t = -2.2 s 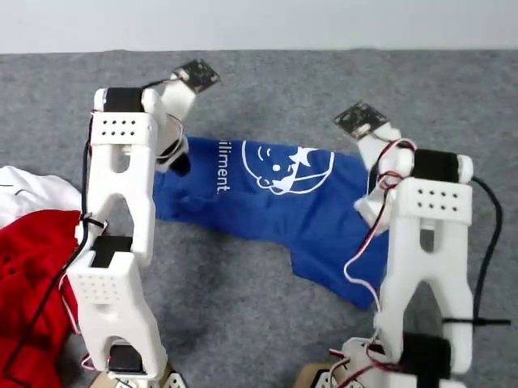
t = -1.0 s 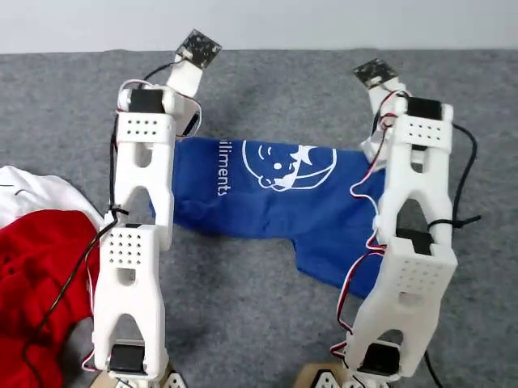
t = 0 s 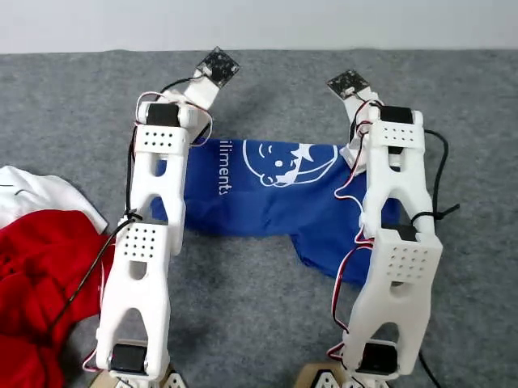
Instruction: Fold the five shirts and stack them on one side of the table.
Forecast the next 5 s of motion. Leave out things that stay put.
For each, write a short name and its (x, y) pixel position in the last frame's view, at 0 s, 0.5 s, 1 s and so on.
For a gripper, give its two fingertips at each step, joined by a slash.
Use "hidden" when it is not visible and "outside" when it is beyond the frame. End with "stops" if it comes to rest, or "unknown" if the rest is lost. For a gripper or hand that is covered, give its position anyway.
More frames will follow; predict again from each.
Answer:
left gripper: (189, 146)/(180, 142) (184, 162)/(174, 158) (180, 159)/(170, 154) (175, 158)/(162, 153) (174, 159)/(161, 154) (176, 157)/(168, 153) (172, 143)/(163, 139) (162, 173)/(152, 168) (152, 203)/(141, 198) (150, 196)/(137, 190) (164, 201)/(152, 196)
right gripper: (362, 167)/(371, 162) (362, 172)/(371, 166) (365, 171)/(374, 165) (365, 171)/(374, 166) (362, 176)/(371, 170) (358, 183)/(367, 177) (357, 183)/(366, 178) (355, 186)/(364, 180) (354, 189)/(363, 183) (353, 199)/(362, 194) (349, 214)/(358, 209)

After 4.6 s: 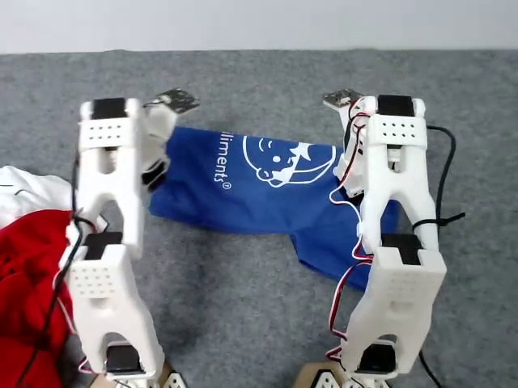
blue printed T-shirt: (284, 197) (284, 198) (284, 199) (283, 200) (283, 200) (283, 200) (284, 199) (282, 195) (276, 189) (270, 182) (268, 181)
left gripper: (154, 189)/(141, 183) (167, 205)/(155, 199) (168, 193)/(156, 187) (170, 181)/(156, 175) (256, 219)/(246, 208) (323, 261)/(314, 242) (342, 277)/(334, 261) (341, 264)/(336, 255) (333, 237)/(328, 229) (325, 211)/(320, 204) (309, 189)/(304, 183)
right gripper: (352, 201)/(361, 196) (349, 217)/(358, 212) (354, 205)/(364, 200) (359, 193)/(370, 188) (440, 267)/(449, 271) (484, 312)/(492, 322) stops

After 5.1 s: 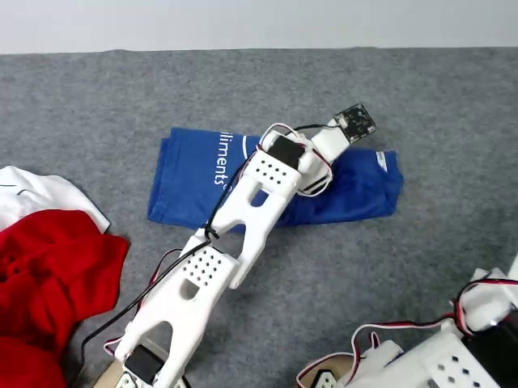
left gripper: (306, 186)/(300, 179) (313, 197)/(303, 186) (311, 196)/(301, 183) (304, 188)/(295, 176) (303, 184)/(295, 175) (297, 174)/(290, 166) (262, 158)/(249, 148) (217, 162)/(197, 154) (178, 177)/(153, 172) (176, 181)/(162, 177) (190, 180)/(182, 177)

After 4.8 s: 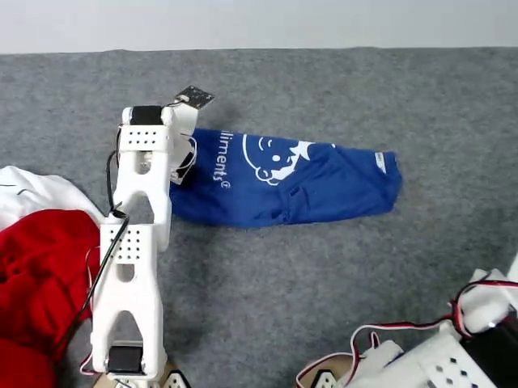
blue printed T-shirt: (269, 179) (279, 178) (293, 177) (320, 176) (325, 180) (326, 180) (325, 181) (326, 185) (329, 199) stops
left gripper: (176, 183)/(168, 179) (211, 177)/(203, 173) (256, 178)/(248, 173) (325, 203)/(320, 196) (348, 212)/(341, 204) (345, 210)/(336, 197) (318, 198)/(309, 186) (308, 209)/(300, 200) (327, 232)/(319, 223) (291, 189)/(280, 179) (200, 165)/(186, 159)
right gripper: (481, 313)/(489, 323) (480, 312)/(489, 322) (475, 313)/(485, 321) (454, 318)/(466, 324) (447, 321)/(460, 326) (447, 321)/(460, 326) (446, 320)/(459, 325) (446, 319)/(459, 324) (446, 318)/(459, 323) (439, 301)/(452, 306) (410, 227)/(422, 230)

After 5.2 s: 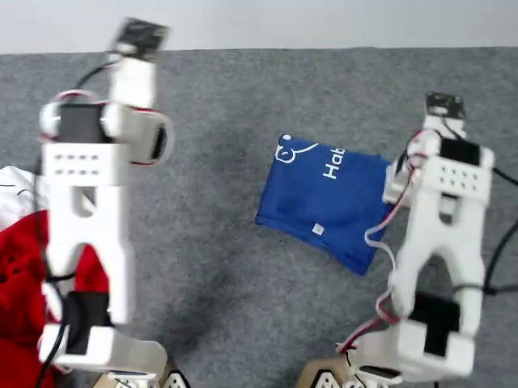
blue printed T-shirt: (329, 199) (329, 199) (329, 199) (329, 199) (330, 195) (331, 187) (329, 179) stops
left gripper: (151, 162)/(136, 158) (127, 170)/(113, 170) (121, 174)/(107, 175) (121, 175)/(108, 176) (121, 176)/(108, 177) (122, 180)/(108, 181) (122, 183)/(108, 184) stops
right gripper: (397, 196)/(410, 199) (380, 188)/(395, 189) (374, 188)/(390, 188) (375, 188)/(389, 187) (380, 176)/(388, 176) (377, 145)/(385, 145) (371, 136)/(379, 136) (367, 139)/(378, 138) (361, 163)/(378, 162) (353, 181)/(371, 180) (356, 182)/(373, 180)

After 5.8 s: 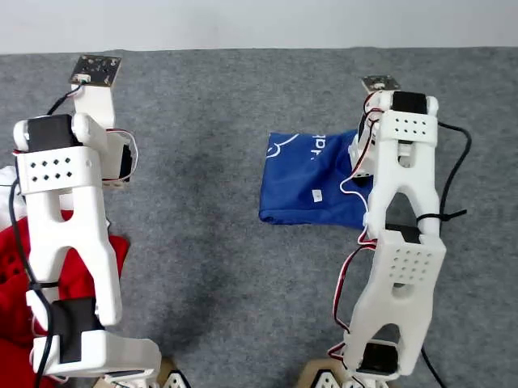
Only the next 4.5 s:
right gripper: (361, 183)/(376, 181) (359, 192)/(372, 189) (363, 193)/(374, 190) (370, 197)/(380, 196) (372, 223)/(383, 222) (378, 217)/(389, 217) (381, 189)/(391, 189) (368, 164)/(378, 161) (352, 162)/(362, 159) (344, 194)/(355, 194)

